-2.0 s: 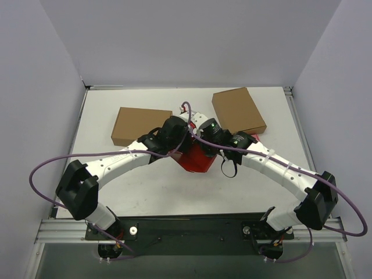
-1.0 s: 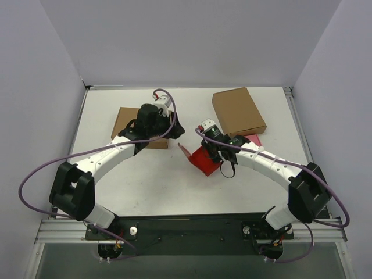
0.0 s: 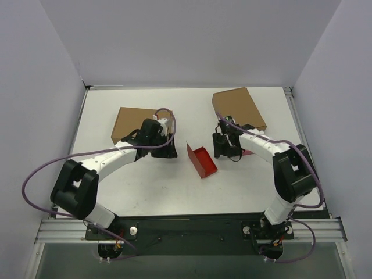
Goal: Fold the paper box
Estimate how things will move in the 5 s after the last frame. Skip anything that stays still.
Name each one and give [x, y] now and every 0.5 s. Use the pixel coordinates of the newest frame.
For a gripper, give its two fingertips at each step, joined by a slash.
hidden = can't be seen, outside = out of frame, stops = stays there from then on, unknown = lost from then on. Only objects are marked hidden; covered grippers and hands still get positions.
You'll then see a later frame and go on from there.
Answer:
red paper box: [202, 161] [195, 161] [196, 161] [196, 161] [197, 160] [198, 159] [198, 162] [197, 165] [196, 166] [194, 165] [199, 145]
left gripper: [170, 158]/[177, 156] [183, 150]/[192, 146] [179, 137]/[187, 134] [165, 160]/[176, 154] [171, 162]/[178, 157] [176, 163]/[181, 160] [177, 162]/[180, 159] [176, 162]/[179, 159] [176, 162]/[178, 160] [175, 160]/[178, 158] [183, 142]/[186, 139]
right gripper: [216, 150]/[217, 158] [200, 158]/[204, 175] [214, 150]/[216, 164] [211, 141]/[214, 150] [208, 141]/[211, 149] [206, 141]/[208, 147] [208, 144]/[210, 149] [207, 148]/[208, 152] [208, 150]/[209, 155] [207, 151]/[209, 156] [210, 135]/[213, 139]

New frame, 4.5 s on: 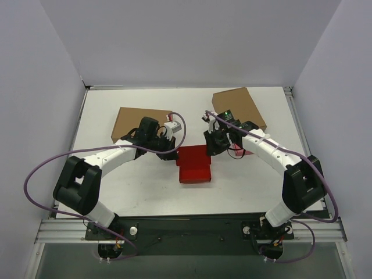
red paper box: [194, 164] [199, 145] [200, 138] [199, 139] [197, 143] [194, 146] [192, 153] [194, 155] [196, 158] [197, 160] [197, 162]
left gripper: [175, 160]/[178, 158] [183, 142]/[186, 139] [185, 134]/[188, 132] [185, 136]/[188, 134] [183, 140]/[186, 139] [181, 143]/[184, 141] [180, 149]/[183, 148] [181, 152]/[184, 151] [182, 156]/[185, 153] [182, 160]/[185, 156] [181, 165]/[185, 160]
right gripper: [207, 151]/[209, 156] [210, 135]/[213, 139] [209, 133]/[211, 136] [208, 137]/[211, 139] [205, 140]/[208, 143] [201, 144]/[204, 147] [198, 151]/[201, 154] [201, 150]/[207, 154] [204, 150]/[214, 155] [206, 152]/[217, 158] [207, 158]/[217, 164]

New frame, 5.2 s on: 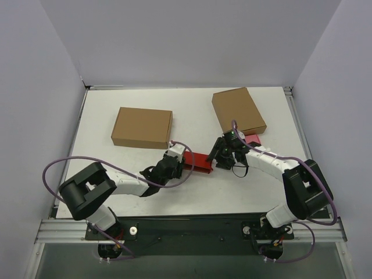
red paper box: [197, 162] [197, 162] [198, 162] [199, 162] [201, 162] [202, 162] [203, 162] [204, 162] [206, 162] [209, 161] [209, 160]
left gripper: [181, 167]/[185, 161] [173, 177]/[181, 169] [174, 172]/[184, 166] [181, 160]/[191, 158] [184, 162]/[192, 160] [185, 163]/[192, 161] [186, 163]/[193, 162] [188, 164]/[195, 162] [190, 163]/[197, 162] [191, 163]/[198, 160] [191, 160]/[198, 158]
right gripper: [208, 160]/[217, 166] [209, 160]/[218, 166] [210, 159]/[218, 165] [211, 158]/[219, 163] [212, 157]/[220, 162] [212, 157]/[220, 162] [212, 157]/[220, 162] [212, 157]/[220, 161] [214, 156]/[222, 160] [217, 155]/[224, 159] [218, 154]/[224, 158]

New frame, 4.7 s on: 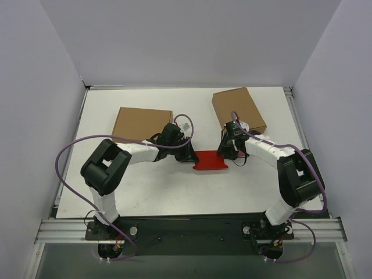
left gripper: [191, 162]/[199, 160] [190, 158]/[198, 156] [189, 154]/[197, 152] [187, 155]/[195, 154] [188, 156]/[195, 154] [188, 155]/[195, 155] [188, 155]/[194, 155] [187, 154]/[194, 154] [184, 142]/[192, 141] [163, 140]/[173, 137] [161, 140]/[170, 137]
right gripper: [218, 154]/[224, 158] [218, 154]/[224, 159] [217, 155]/[223, 159] [217, 155]/[223, 159] [217, 157]/[224, 161] [217, 159]/[225, 162] [217, 161]/[226, 163] [216, 161]/[225, 163] [202, 164]/[212, 162] [186, 171]/[197, 181] [190, 171]/[198, 180]

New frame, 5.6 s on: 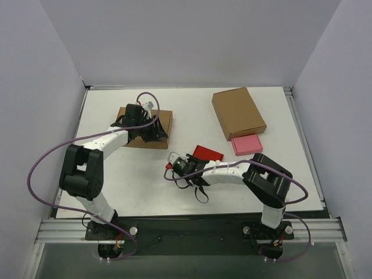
brown cardboard box: [142, 128] [142, 128] [142, 128] [142, 128] [142, 128] [141, 128] [141, 127] [141, 127] [134, 126] [124, 125] [124, 125]
left gripper: [159, 141]/[168, 137] [163, 141]/[173, 138] [168, 142]/[177, 139] [174, 144]/[184, 142] [187, 152]/[197, 149] [190, 156]/[200, 150] [190, 158]/[199, 150] [188, 159]/[198, 149] [181, 155]/[193, 142] [172, 149]/[188, 134] [166, 139]/[186, 130]
right gripper: [194, 171]/[201, 178] [194, 170]/[201, 177] [195, 169]/[202, 176] [196, 168]/[203, 175] [196, 168]/[203, 175] [196, 168]/[203, 175] [196, 168]/[203, 175] [196, 168]/[204, 175] [198, 166]/[206, 173] [200, 162]/[210, 169] [197, 152]/[210, 163]

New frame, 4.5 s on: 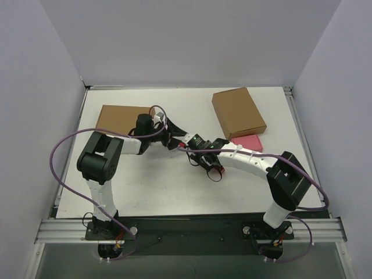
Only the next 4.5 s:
red paper box: [212, 162] [212, 160] [198, 156] stops
left gripper: [171, 149]/[187, 134] [166, 138]/[185, 130] [163, 136]/[173, 132] [163, 142]/[174, 139] [170, 145]/[179, 142] [179, 145]/[187, 142] [182, 143]/[189, 141] stops
right gripper: [201, 162]/[210, 169] [197, 151]/[210, 163] [184, 147]/[198, 159] [183, 147]/[197, 159] [193, 145]/[203, 154] [210, 155]/[217, 155] stops

